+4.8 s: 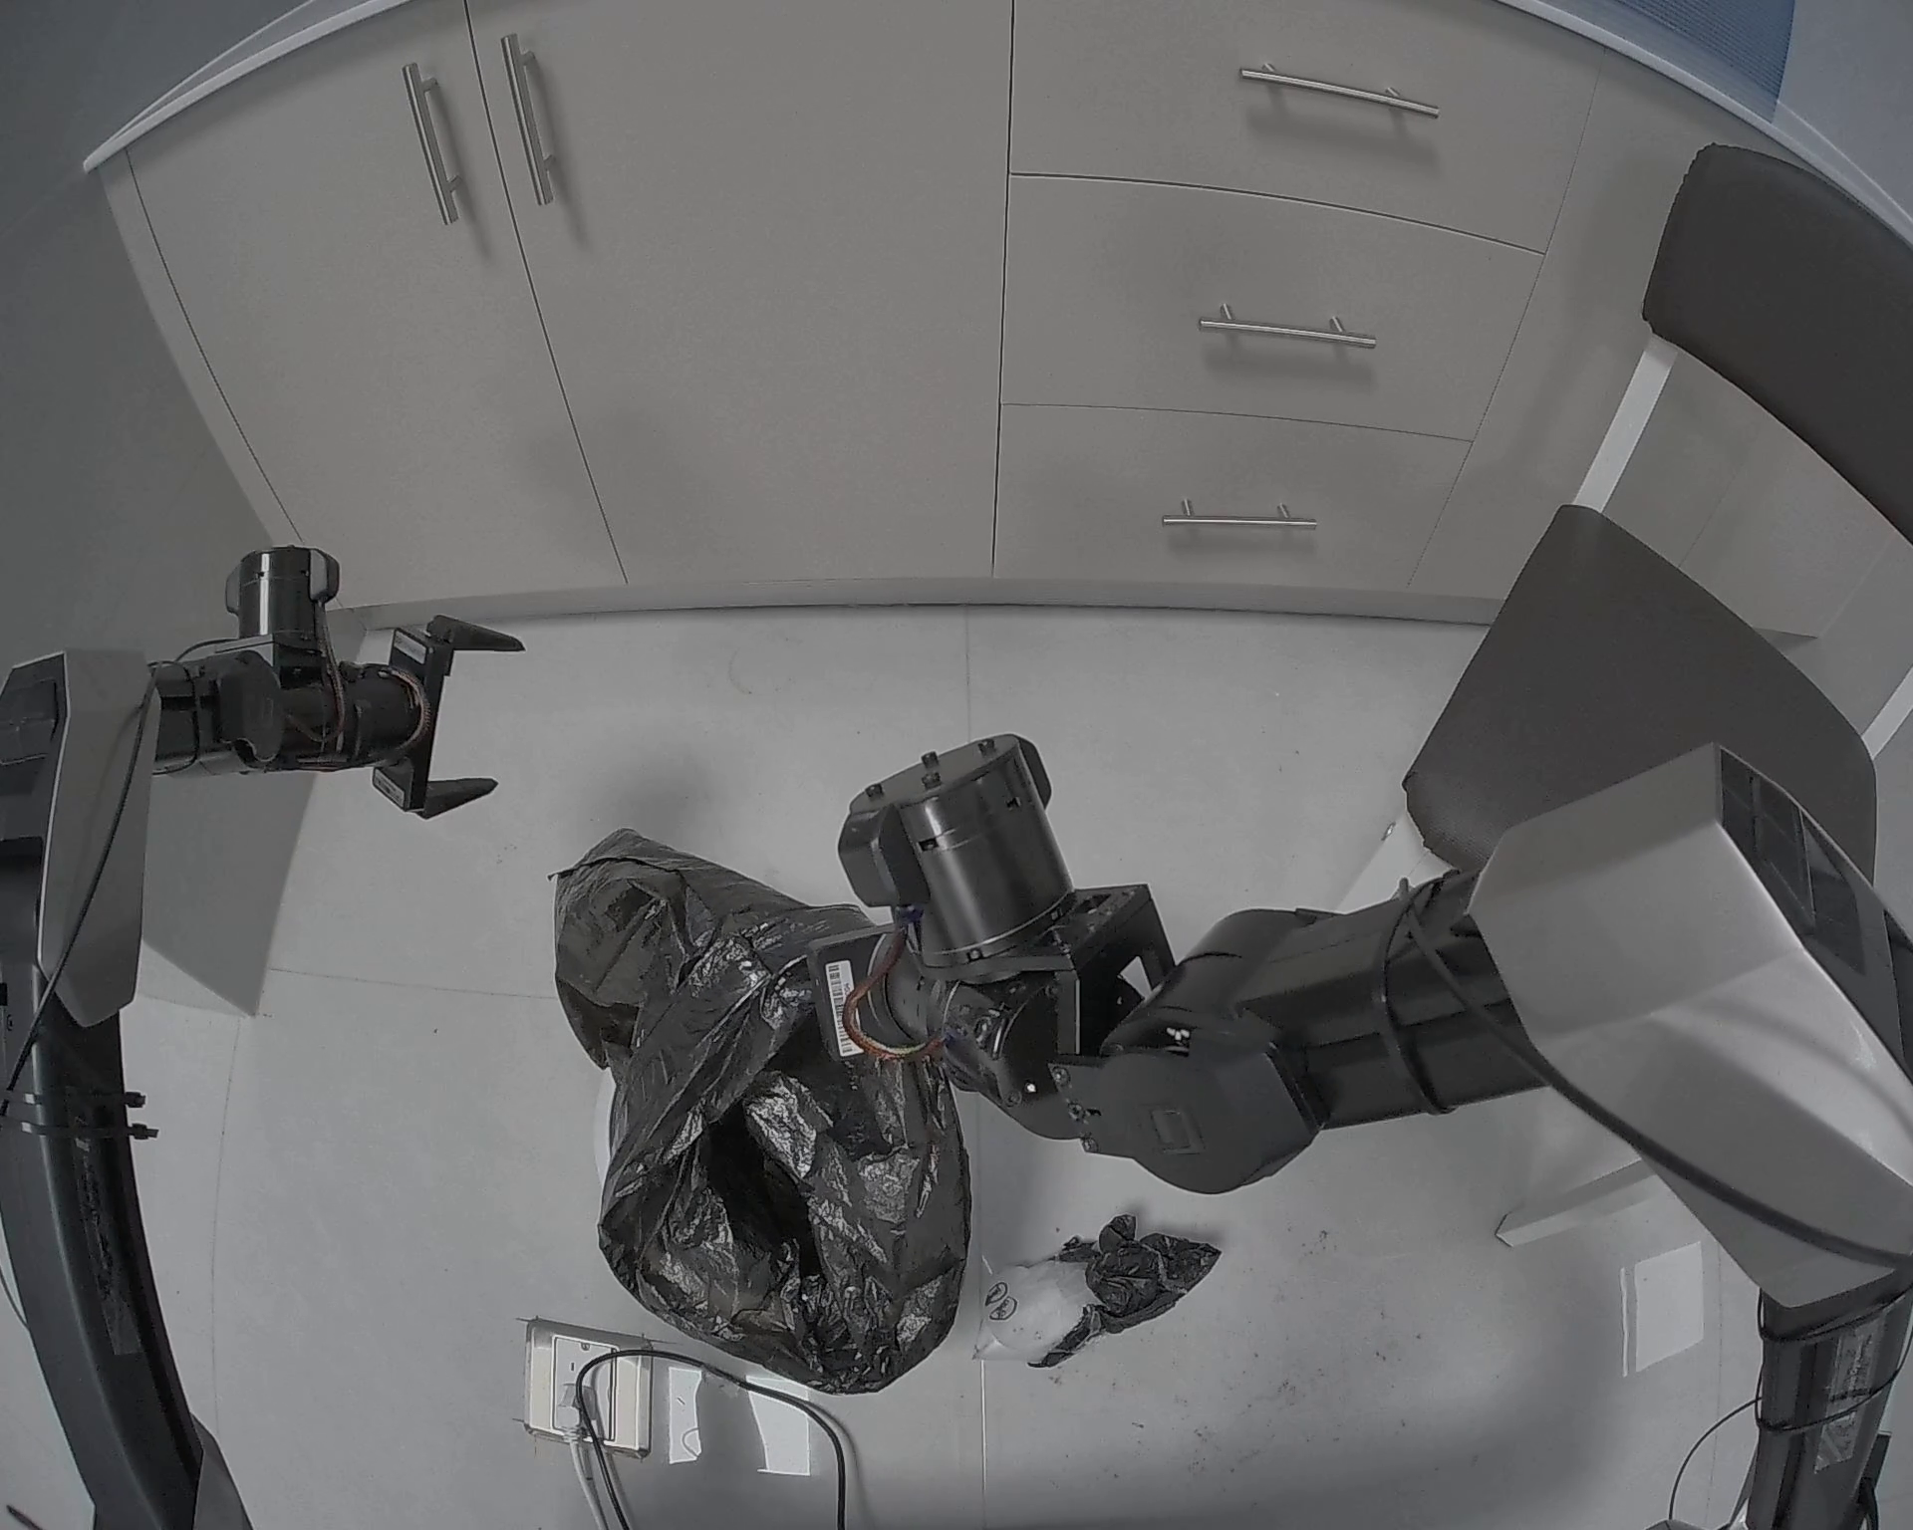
black plastic bag: (768, 1109) (768, 1109) (768, 1109) (769, 1109) (770, 1109) (771, 1109) (776, 1099) (791, 1087) (812, 1106) (830, 1116) (834, 1118)
robot's left gripper: (492, 780)/(516, 649) (543, 828)/(575, 703) (539, 914)/(595, 801) (579, 964)/(637, 854) (576, 975)/(637, 865) (586, 948)/(628, 867) (602, 883)/(605, 877) (672, 873)/(676, 867) (752, 979)/(755, 974) (779, 1073)/(784, 1069) (782, 1066)/(787, 1064)
robot's right gripper: (875, 930)/(883, 929) (880, 928)/(888, 926) (868, 920)/(876, 919) (867, 918)/(875, 916) (869, 913)/(877, 912) (870, 913)/(878, 911) (869, 900)/(877, 899) stops

